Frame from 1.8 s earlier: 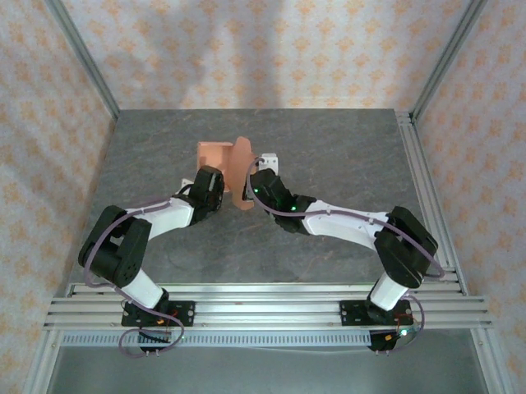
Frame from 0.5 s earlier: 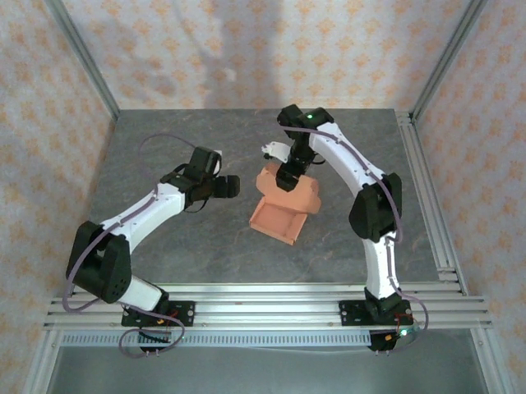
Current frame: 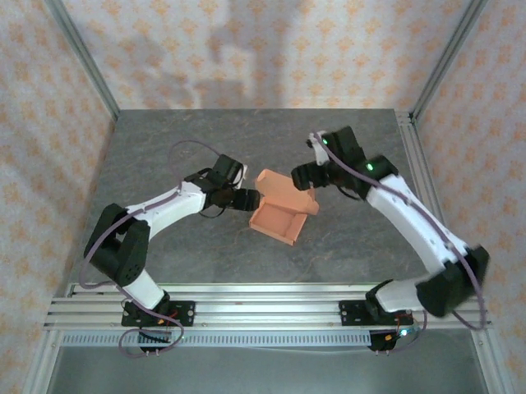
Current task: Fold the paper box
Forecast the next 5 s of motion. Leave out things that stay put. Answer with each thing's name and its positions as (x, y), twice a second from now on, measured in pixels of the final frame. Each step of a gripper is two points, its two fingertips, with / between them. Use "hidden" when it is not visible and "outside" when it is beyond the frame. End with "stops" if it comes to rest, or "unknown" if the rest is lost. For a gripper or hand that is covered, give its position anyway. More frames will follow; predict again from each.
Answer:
salmon paper box: (283, 208) (282, 208) (280, 207) (276, 205) (272, 203) (269, 200) (261, 189) (253, 178) (249, 176) (262, 185) (272, 190)
robot's left gripper: (235, 199)/(255, 202) (245, 210)/(260, 210) (245, 214)/(260, 213) (245, 216)/(259, 215) (233, 208)/(250, 207) (199, 214)/(215, 204) (237, 206)/(248, 197) (247, 203)/(257, 194) (242, 204)/(252, 194) (235, 206)/(247, 195) (224, 207)/(238, 196)
robot's right gripper: (297, 176)/(323, 167) (310, 207)/(330, 212) (299, 221)/(308, 224) (295, 221)/(299, 223) (294, 216)/(296, 216) (292, 208)/(292, 208) (270, 188)/(270, 188) (259, 188)/(260, 188) (257, 186)/(258, 186) (280, 191)/(281, 191) (300, 207)/(301, 207)

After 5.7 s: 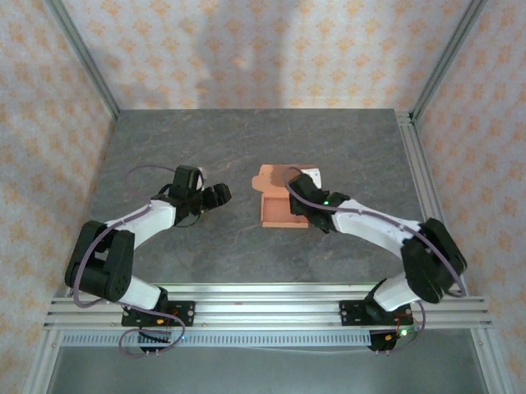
robot's left gripper: (210, 202)/(228, 194) (214, 184)/(235, 181) (217, 185)/(238, 182) (217, 185)/(238, 182) (216, 191)/(238, 188) (215, 193)/(237, 190) (227, 177)/(249, 181) (231, 176)/(254, 183) stops
robot's right gripper: (298, 200)/(318, 198) (304, 200)/(319, 199) (303, 209)/(313, 210) (309, 211)/(310, 211) (308, 209)/(309, 208) (299, 202)/(315, 199) (311, 194)/(330, 188) (315, 183)/(324, 174) (316, 185)/(319, 181) stops

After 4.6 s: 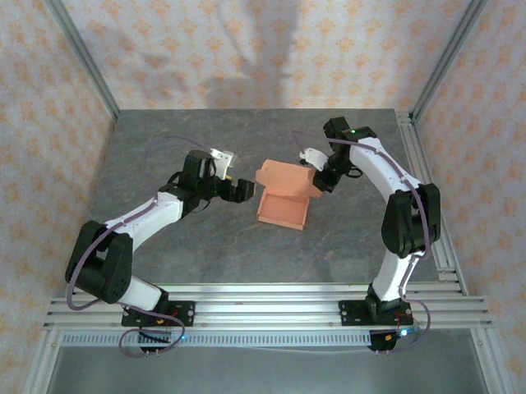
salmon paper box: (285, 195) (286, 193) (285, 195) (284, 195) (284, 195) (283, 194) (281, 186) (285, 173) stops
robot's left gripper: (232, 178)/(254, 186) (233, 175)/(255, 183) (233, 172)/(255, 181) (251, 156)/(264, 171) (255, 165)/(261, 176) (260, 175)/(260, 175) (259, 172)/(259, 172) (262, 160)/(262, 160) (267, 159)/(268, 159) (269, 159)/(269, 159) (270, 163)/(270, 163)
robot's right gripper: (317, 187)/(318, 187) (319, 187)/(321, 184) (319, 187)/(319, 187) (317, 187)/(318, 187) (317, 187)/(317, 187) (317, 188)/(317, 188) (315, 181)/(315, 181) (309, 164)/(309, 164) (310, 167)/(310, 167) (310, 168)/(310, 168) (310, 173)/(310, 173)

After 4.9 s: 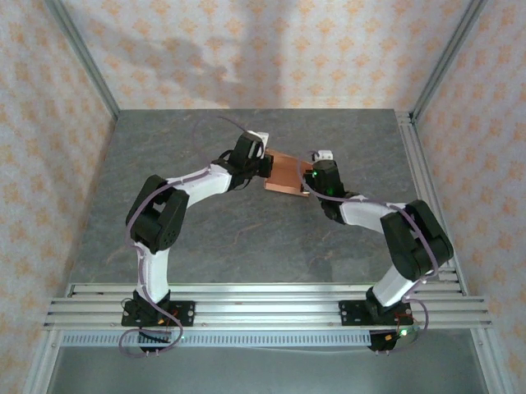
salmon paper box: (288, 173) (289, 176) (289, 176) (290, 177) (291, 178) (289, 181) (286, 184) (284, 187) (283, 185) stops
robot's left gripper: (270, 162)/(270, 162) (267, 173)/(268, 173) (268, 183)/(268, 183) (265, 184)/(273, 185) (243, 193)/(267, 197) (246, 167)/(267, 165) (260, 179)/(266, 178) (262, 177)/(262, 177) (261, 177)/(261, 177) (260, 177)/(260, 177) (247, 183)/(260, 179)
robot's right gripper: (309, 172)/(309, 172) (307, 182)/(307, 182) (289, 183)/(313, 178) (308, 151)/(331, 159) (301, 175)/(318, 184) (297, 179)/(308, 180) (295, 183)/(306, 184) (297, 181)/(315, 184) (298, 175)/(313, 186) (294, 177)/(303, 186) (296, 177)/(301, 183)

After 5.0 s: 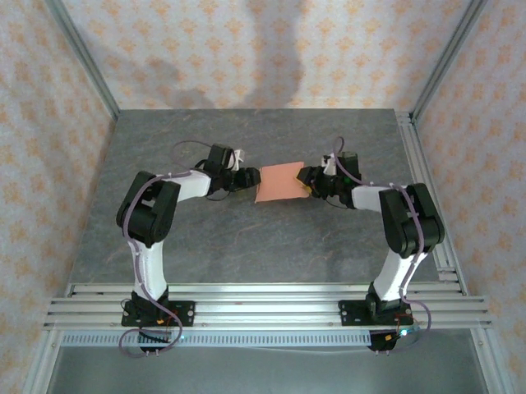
salmon paper box: (281, 182) (295, 168) (297, 170) (297, 173) (298, 175) (298, 178) (295, 177) (288, 183) (279, 190) (271, 203) (262, 217)
robot's left gripper: (249, 182)/(260, 179) (249, 174)/(273, 192) (264, 174)/(277, 195) (265, 168)/(277, 184) (272, 174)/(278, 184) (277, 180)/(284, 191) (276, 182)/(281, 191) (269, 186)/(275, 195) (260, 193)/(266, 203) (250, 212)/(255, 222) (244, 222)/(249, 230)
robot's right gripper: (295, 177)/(300, 183) (309, 164)/(314, 171) (314, 169)/(318, 177) (314, 170)/(317, 178) (315, 171)/(318, 179) (314, 175)/(317, 183) (312, 171)/(319, 185) (315, 163)/(326, 181) (328, 166)/(347, 177) (308, 190)/(328, 175) (291, 202)/(300, 191)

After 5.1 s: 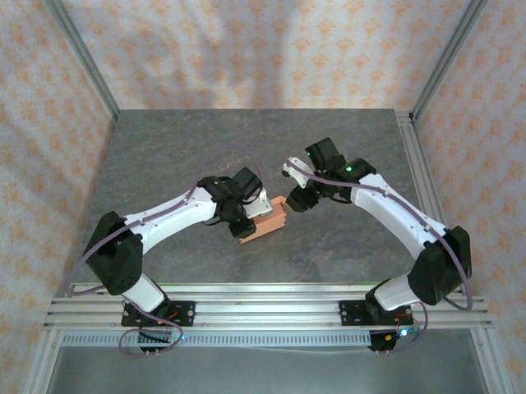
robot's left gripper: (244, 222)/(249, 231) (245, 223)/(249, 232) (246, 223)/(250, 231) (246, 223)/(250, 232) (246, 222)/(251, 231) (247, 220)/(252, 228) (247, 218)/(253, 228) (247, 211)/(261, 229) (233, 199)/(260, 211) (224, 214)/(238, 214) (228, 217)/(235, 217)
robot's right gripper: (290, 202)/(299, 191) (283, 200)/(287, 195) stops

